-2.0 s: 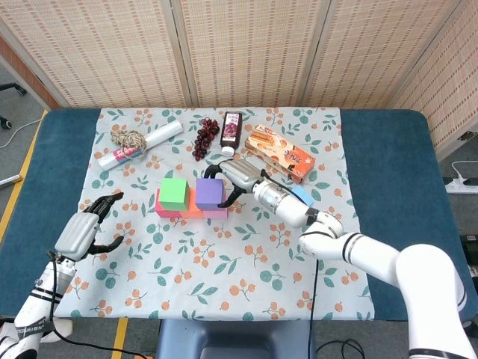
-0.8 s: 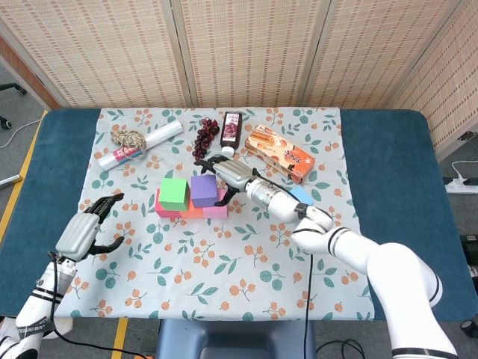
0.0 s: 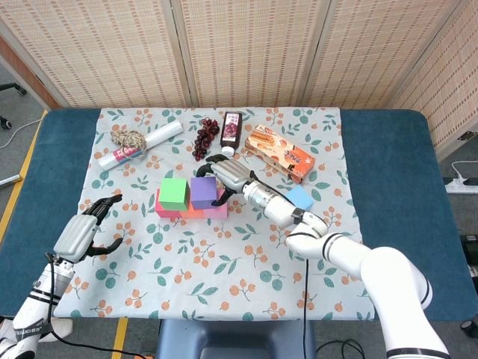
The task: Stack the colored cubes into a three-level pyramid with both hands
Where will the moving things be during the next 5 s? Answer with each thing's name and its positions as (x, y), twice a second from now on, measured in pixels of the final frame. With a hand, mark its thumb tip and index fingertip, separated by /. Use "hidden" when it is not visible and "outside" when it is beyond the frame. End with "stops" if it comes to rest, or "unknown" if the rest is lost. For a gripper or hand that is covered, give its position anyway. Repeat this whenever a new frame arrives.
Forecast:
right robot hand: (212, 204)/(197, 177) (210, 205)/(195, 177) (207, 205)/(192, 178) (205, 206)/(191, 178) (204, 206)/(190, 178) (205, 206)/(191, 178) (204, 207)/(190, 178) (205, 207)/(190, 179) (203, 209)/(189, 179) (205, 208)/(189, 174) (217, 200)/(201, 156)

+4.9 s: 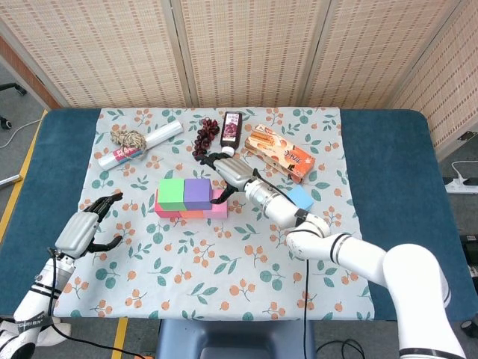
light blue cube: (297, 203) (297, 203) (297, 203) (297, 203) (295, 203) (269, 198) (223, 192) (190, 187) (184, 186) stops
left robot hand: (122, 237)/(122, 194) (126, 234)/(131, 194) (124, 241)/(126, 200) (125, 243)/(126, 201) (123, 245)/(123, 202) (122, 246)/(122, 204) (123, 248)/(124, 205) (123, 246)/(123, 204) (121, 246)/(121, 203) (120, 246)/(119, 203) (119, 246)/(117, 203)
right robot hand: (211, 201)/(195, 158) (241, 194)/(227, 150) (299, 208)/(282, 165) (308, 215)/(284, 180) (305, 216)/(284, 189) (277, 209)/(258, 184) (233, 203)/(212, 176) (201, 194)/(179, 168) (197, 194)/(169, 158) (202, 194)/(173, 157) (201, 194)/(176, 162)

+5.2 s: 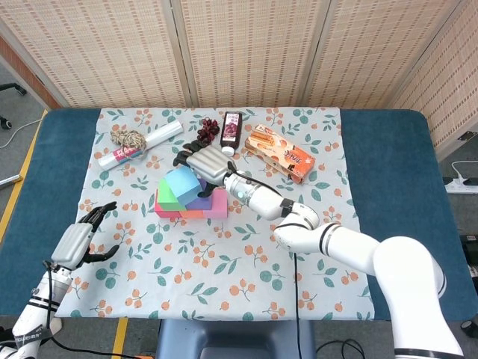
right robot hand: (199, 194)/(174, 165) (193, 193)/(173, 166) (189, 192)/(171, 163) (187, 194)/(169, 162) (188, 197)/(165, 157) (192, 199)/(164, 164) (191, 198)/(165, 171) (189, 195)/(166, 167) (189, 195)/(169, 164) (187, 197)/(170, 165) (185, 197)/(168, 165)

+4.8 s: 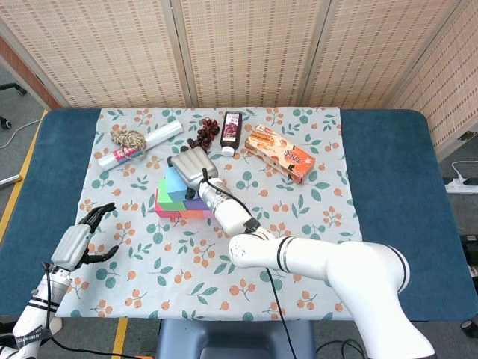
left robot hand: (118, 246)/(114, 204) (118, 246)/(114, 204) (117, 247)/(114, 205) (118, 245)/(115, 203) (120, 238)/(119, 197) (128, 235)/(131, 196) (136, 233)/(141, 195) (142, 231)/(150, 194) (146, 230)/(155, 194) (150, 230)/(157, 194) (151, 229)/(158, 193)
right robot hand: (186, 197)/(169, 165) (184, 197)/(168, 165) (184, 198)/(169, 165) (188, 199)/(164, 151) (209, 199)/(185, 151) (251, 206)/(230, 166) (251, 211)/(228, 179) (249, 214)/(225, 187) (244, 214)/(220, 187) (239, 214)/(216, 188) (236, 213)/(213, 188)

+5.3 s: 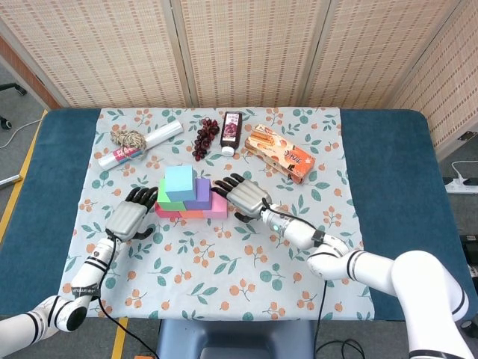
left robot hand: (152, 229)/(158, 192) (152, 229)/(158, 192) (140, 231)/(147, 194) (133, 239)/(139, 203) (145, 239)/(151, 203) (150, 239)/(155, 204) (151, 240)/(157, 204) (146, 239)/(153, 203) (125, 234)/(127, 195) (88, 239)/(82, 197) (77, 248)/(70, 206)
right robot hand: (235, 214)/(211, 189) (236, 214)/(212, 188) (252, 213)/(228, 187) (261, 223)/(239, 197) (253, 225)/(231, 199) (249, 225)/(228, 199) (249, 224)/(229, 199) (254, 220)/(233, 193) (278, 206)/(259, 174) (329, 207)/(317, 168) (354, 226)/(345, 185)

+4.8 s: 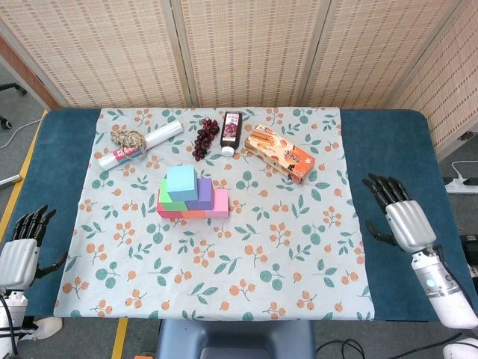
left robot hand: (66, 253)/(55, 211) (98, 239)/(96, 198) (126, 229)/(131, 191) (136, 234)/(144, 195) (143, 235)/(152, 197) (146, 235)/(156, 197) (148, 234)/(157, 197) (152, 233)/(159, 196) (152, 233)/(160, 196) (151, 234)/(159, 196) (144, 236)/(154, 197)
right robot hand: (367, 222)/(362, 180) (324, 226)/(308, 188) (273, 219)/(249, 188) (245, 214)/(222, 185) (235, 218)/(214, 188) (232, 218)/(212, 189) (232, 219)/(212, 190) (232, 220)/(213, 190) (230, 220)/(212, 191) (232, 219)/(214, 190) (240, 218)/(221, 187)

